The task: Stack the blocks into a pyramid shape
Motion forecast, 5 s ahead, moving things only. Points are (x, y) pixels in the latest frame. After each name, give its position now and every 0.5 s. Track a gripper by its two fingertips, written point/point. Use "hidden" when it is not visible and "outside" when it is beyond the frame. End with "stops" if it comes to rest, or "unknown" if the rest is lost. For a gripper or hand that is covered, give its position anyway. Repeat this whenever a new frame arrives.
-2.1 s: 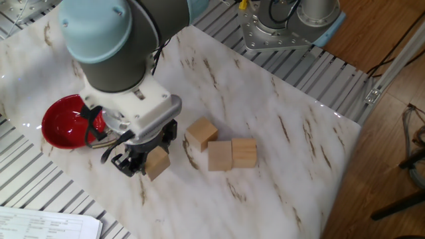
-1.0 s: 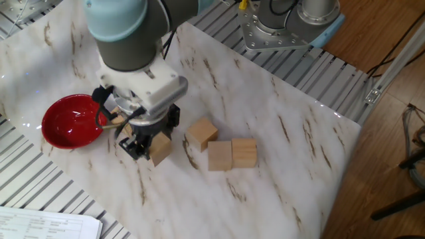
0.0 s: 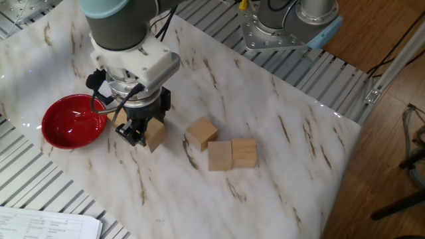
wooden cube: (150, 135) (153, 135) (154, 137) (156, 138) stops
gripper: (153, 135)/(153, 135) (156, 135)/(156, 135) (158, 137)/(157, 137) (159, 138)/(159, 138) (159, 139)/(159, 139) stops

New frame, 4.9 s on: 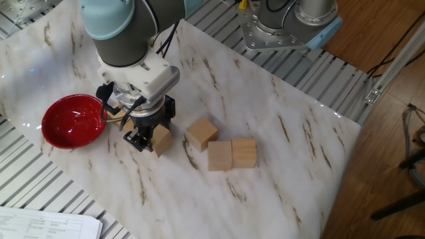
gripper: (161, 141)/(160, 141) (161, 141)/(160, 141) (160, 138)/(160, 138) (162, 139)/(161, 139) (162, 140)/(162, 140) (161, 140)/(161, 140) (161, 141)/(161, 142) (161, 143)/(160, 143) (161, 144)/(154, 150) (168, 141)/(159, 149) (168, 139)/(158, 148)

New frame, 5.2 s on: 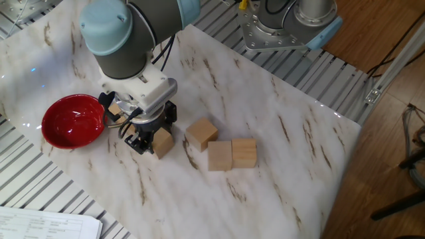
gripper: (167, 138)/(157, 148) (168, 137)/(153, 153) (169, 134)/(151, 152) (170, 131)/(150, 152) (171, 128)/(150, 149) (169, 129)/(151, 147) (168, 133)/(153, 146) (160, 143)/(159, 143) (163, 147)/(162, 148) (166, 153)/(166, 153) (167, 156)/(167, 157)

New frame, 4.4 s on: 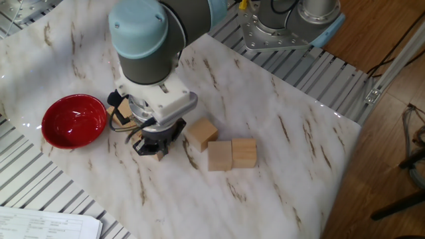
gripper: (165, 152)/(165, 152) (167, 156)/(167, 156) (166, 159)/(166, 159) (164, 162)/(164, 162) (163, 162)/(163, 162) (163, 160)/(162, 160) (162, 159)/(162, 159) (163, 159)/(162, 159) (166, 159)/(166, 159) (171, 154)/(171, 154) (172, 149)/(172, 150)

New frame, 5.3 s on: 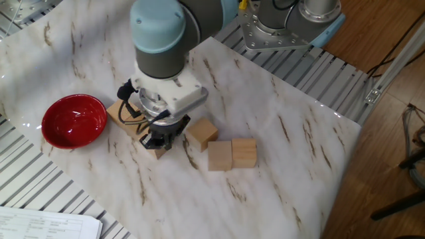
gripper: (169, 147)/(168, 147) (180, 150)/(179, 150) (185, 152)/(184, 152) (185, 152)/(184, 152) (186, 152)/(186, 152) (181, 149)/(180, 149) (179, 149)/(179, 149) (182, 150)/(182, 150) (185, 142)/(185, 142) (192, 134)/(191, 135) (198, 132)/(180, 146)

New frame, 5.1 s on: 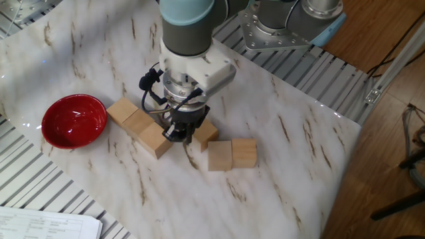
gripper: (198, 131)/(179, 147) (199, 124)/(175, 146) (203, 120)/(180, 142) (208, 115)/(184, 137) (212, 118)/(188, 140) (211, 119)/(189, 140) (211, 121)/(189, 142) (207, 128)/(192, 141) (205, 129)/(195, 138) (200, 132)/(200, 132) (202, 131)/(202, 131)

